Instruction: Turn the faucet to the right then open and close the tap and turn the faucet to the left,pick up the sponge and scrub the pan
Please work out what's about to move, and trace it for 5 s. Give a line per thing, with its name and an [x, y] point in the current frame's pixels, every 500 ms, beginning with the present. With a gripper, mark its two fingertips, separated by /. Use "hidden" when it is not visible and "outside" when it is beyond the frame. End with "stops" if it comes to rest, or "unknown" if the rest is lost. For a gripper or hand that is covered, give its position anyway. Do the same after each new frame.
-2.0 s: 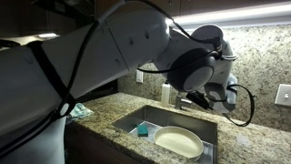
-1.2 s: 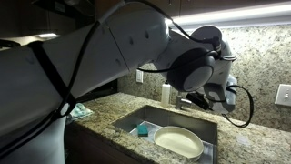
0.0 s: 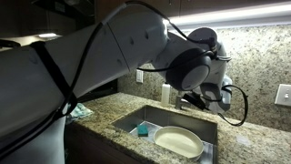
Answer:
gripper: [206, 100]/[195, 93] [206, 100]/[194, 93] [204, 99]/[193, 93] [206, 99]/[195, 93] [214, 99]/[202, 92] [209, 106]/[196, 100] [193, 119]/[181, 113] [180, 119]/[169, 113] [190, 120]/[179, 114] [207, 91]/[194, 88] [203, 76]/[191, 75]

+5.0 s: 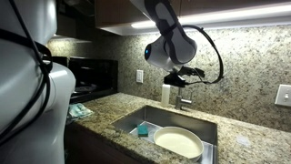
gripper: [203, 76]/[191, 75] [196, 77]/[185, 74] [191, 68]/[180, 67] [189, 72]/[177, 70] [184, 70]/[173, 69] [178, 67]/[167, 67] [185, 73]/[173, 72] [183, 89]/[172, 86] [175, 102]/[163, 98] [169, 102]/[158, 99] [169, 103]/[157, 99]

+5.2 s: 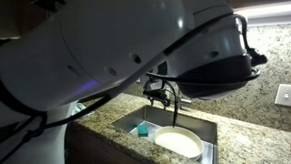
gripper: [164, 110]/[153, 105] [155, 119]/[145, 114] [153, 121]/[142, 116] [150, 127]/[139, 122] [152, 130]/[140, 128] [151, 128]/[139, 128] [147, 127]/[135, 128] [147, 127]/[136, 129] [147, 129]/[136, 131] [148, 131]/[137, 132] [146, 131]/[140, 132]

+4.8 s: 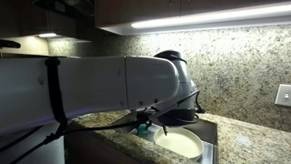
green sponge: [143, 131] [144, 130] [145, 130] [148, 127] [152, 123] [157, 118] [163, 118] hidden hidden hidden hidden
gripper: [147, 131]/[139, 132] [146, 131]/[143, 131] [145, 131]/[144, 131] [149, 129]/[148, 130] [153, 124]/[152, 124] [159, 120]/[158, 120] [169, 124]/[168, 125] [174, 130]/[172, 130] [175, 134]/[169, 134] [178, 132]/[165, 133] [167, 135]/[157, 134]

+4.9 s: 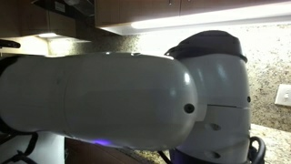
green sponge: hidden [168, 145] [167, 143] [165, 141] [164, 140] [166, 139] hidden hidden hidden hidden hidden
cream frying pan: hidden [178, 143] [178, 143] [178, 143] [178, 143] [178, 143] [179, 143] [181, 143] [183, 143] [184, 144] hidden
gripper: [169, 134]/[158, 134] [161, 138]/[156, 137] [160, 140]/[160, 140] [162, 140]/[162, 140] [162, 139]/[162, 139] [166, 136]/[166, 136] [173, 136]/[173, 136] [180, 138]/[180, 138] [183, 139]/[182, 139] [188, 142]/[188, 142] [193, 147]/[193, 147]

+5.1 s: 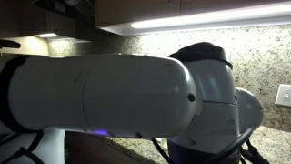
gripper: [193, 147]/[193, 147] [192, 152]/[192, 152] [190, 159]/[190, 159] [188, 158]/[188, 157] [174, 148]/[174, 147] [172, 146]/[172, 146] [177, 148]/[177, 148] [188, 151]/[188, 151] [194, 156]/[194, 155] [198, 160]/[198, 159] [194, 161]/[194, 161]

